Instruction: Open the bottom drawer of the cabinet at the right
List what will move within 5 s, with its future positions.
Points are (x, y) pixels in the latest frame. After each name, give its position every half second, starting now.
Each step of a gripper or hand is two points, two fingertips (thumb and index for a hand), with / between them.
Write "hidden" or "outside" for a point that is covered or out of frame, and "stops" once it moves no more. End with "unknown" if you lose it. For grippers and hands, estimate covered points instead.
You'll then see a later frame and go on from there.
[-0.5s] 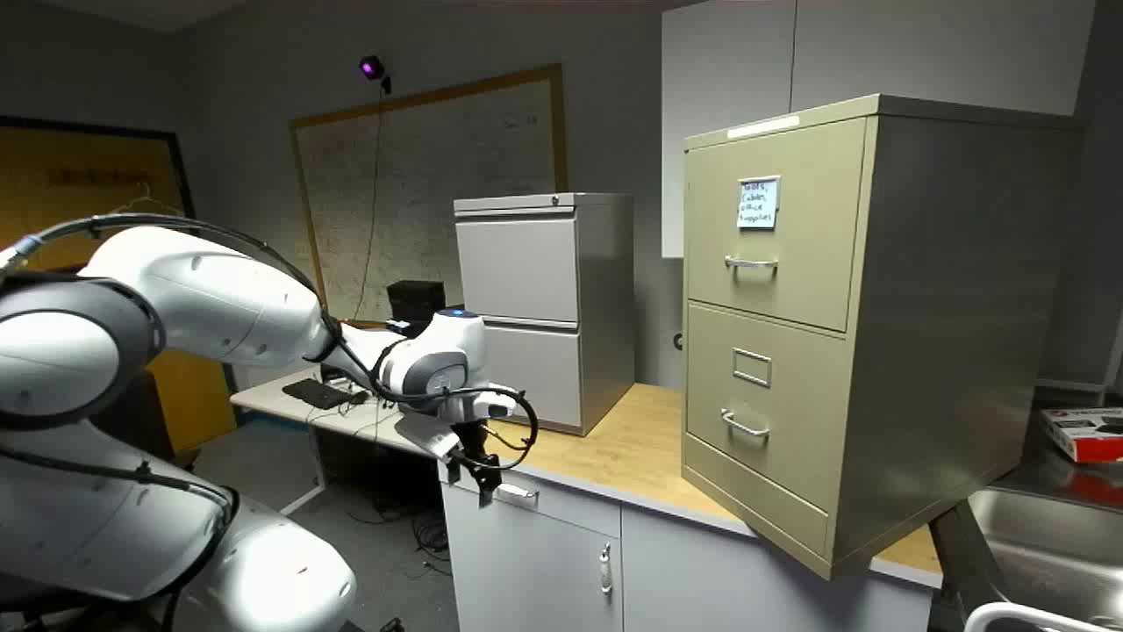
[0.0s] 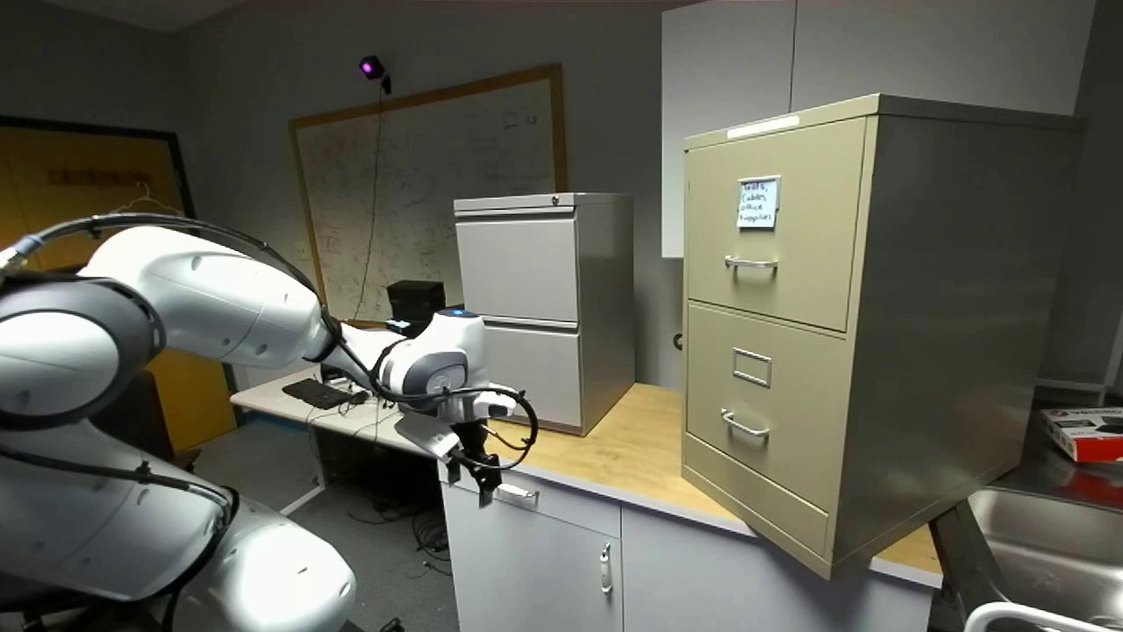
human hand: outside outside outside outside outside outside (96, 507)/(91, 521) (111, 502)/(106, 515) (115, 504)/(112, 516) stops
gripper: (485, 502)/(456, 482) (485, 503)/(456, 483) (491, 498)/(462, 478) (516, 485)/(486, 468) (555, 459)/(525, 443) (603, 433)/(575, 409) (649, 430)/(628, 393) (688, 439)/(676, 396) (725, 453)/(717, 408) (747, 448)/(742, 402) (739, 454)/(736, 411)

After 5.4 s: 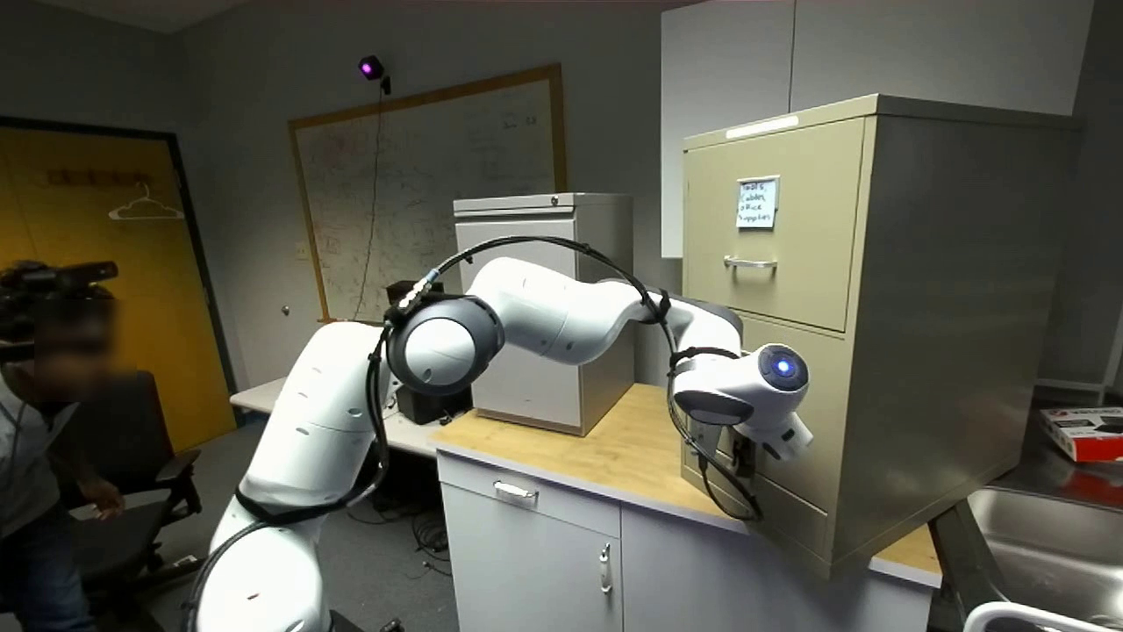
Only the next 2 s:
gripper: (736, 468)/(734, 425) (735, 463)/(736, 427) (737, 442)/(736, 427) stops

